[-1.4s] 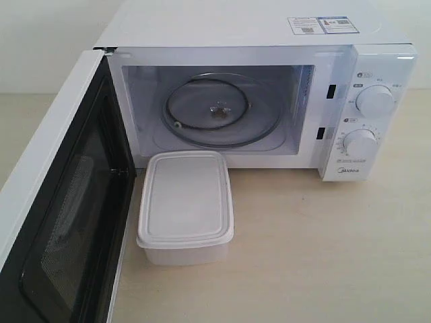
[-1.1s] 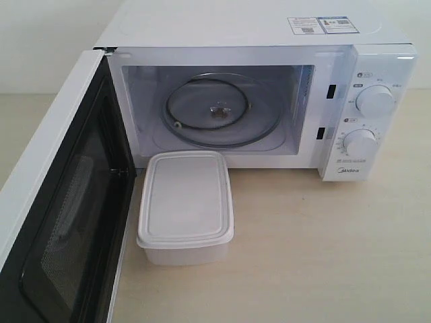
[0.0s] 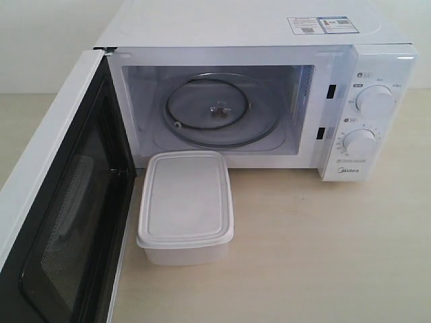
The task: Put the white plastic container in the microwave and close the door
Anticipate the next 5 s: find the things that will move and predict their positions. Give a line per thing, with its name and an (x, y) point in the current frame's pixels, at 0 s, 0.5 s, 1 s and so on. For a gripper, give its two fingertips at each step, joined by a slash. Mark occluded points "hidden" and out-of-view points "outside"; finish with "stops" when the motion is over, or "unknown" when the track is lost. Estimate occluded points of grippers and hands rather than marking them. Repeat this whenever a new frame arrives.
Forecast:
white plastic container: (186, 207) (186, 207) (186, 207) (186, 207) (186, 207) (186, 207) (186, 207) (186, 207) (185, 208) (182, 211) (193, 214)
robot's right gripper: outside outside outside (392, 4)/(392, 4) (305, 127)/(326, 146) (280, 151)/(297, 168) (262, 160)/(278, 176) (249, 169)/(266, 182) (246, 171)/(262, 184) (243, 173)/(247, 176) (256, 171)/(260, 173)

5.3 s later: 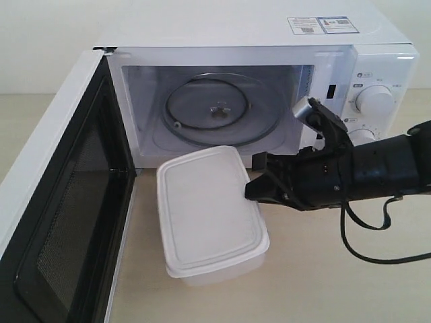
white plastic container: (212, 215) (225, 203) (238, 191) (241, 184) (238, 182) (234, 179) (219, 178) (208, 160) (201, 139) (204, 126) (215, 110)
robot's right gripper: (279, 174)/(283, 177) (317, 175)/(322, 179) (332, 153)/(338, 158) (344, 151)/(350, 157) (324, 143)/(329, 149) (323, 163)/(326, 170) (300, 171)/(303, 177) (278, 153)/(280, 159) (276, 132)/(277, 138) (272, 121)/(273, 127) (282, 103)/(284, 109)

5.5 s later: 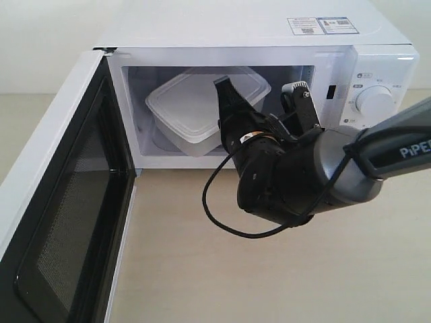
robot's right gripper: (273, 100)/(275, 106) (277, 95)/(279, 100) (275, 99)/(277, 104) (275, 88)/(281, 104) (276, 102)/(286, 115) (258, 119)/(258, 119) (240, 131)/(240, 131) (229, 105)/(229, 105) (226, 113)/(227, 113) (249, 138)/(249, 138) (278, 200)/(278, 200)

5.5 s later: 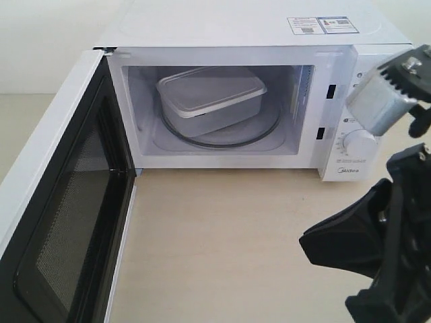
white microwave door: (65, 207) (65, 207) (65, 207) (65, 207) (65, 207) (72, 208) (108, 211) (194, 182) (221, 152) (224, 126) (224, 121)
robot's left gripper: outside outside outside outside outside outside (43, 198)/(43, 201) (174, 146)/(175, 149) (186, 68)/(188, 71) outside outside
robot's right gripper: (326, 214)/(326, 214) (327, 215)/(327, 215) (327, 216)/(328, 216) (327, 216)/(328, 216) (326, 214)/(326, 213) (322, 206)/(322, 206) (353, 80)/(353, 80) outside outside (345, 91)/(345, 91) (319, 76)/(319, 76)

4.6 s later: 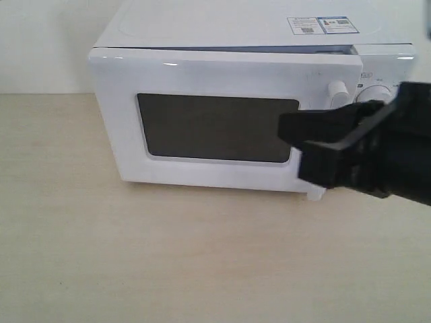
robot's right gripper: (318, 101)/(318, 101) (330, 58)/(331, 58) (347, 37)/(347, 37) (356, 28)/(356, 28) (335, 60)/(335, 60) (326, 63)/(326, 63) (325, 54)/(326, 54) (328, 62)/(329, 62) (322, 61)/(322, 61) (322, 64)/(323, 63) (341, 25)/(341, 25)

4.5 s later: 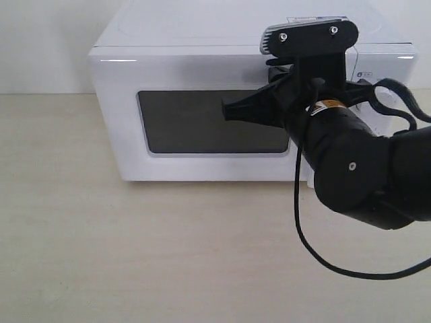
robot's right gripper: (322, 64)/(323, 63) (341, 25)/(341, 25) outside stops

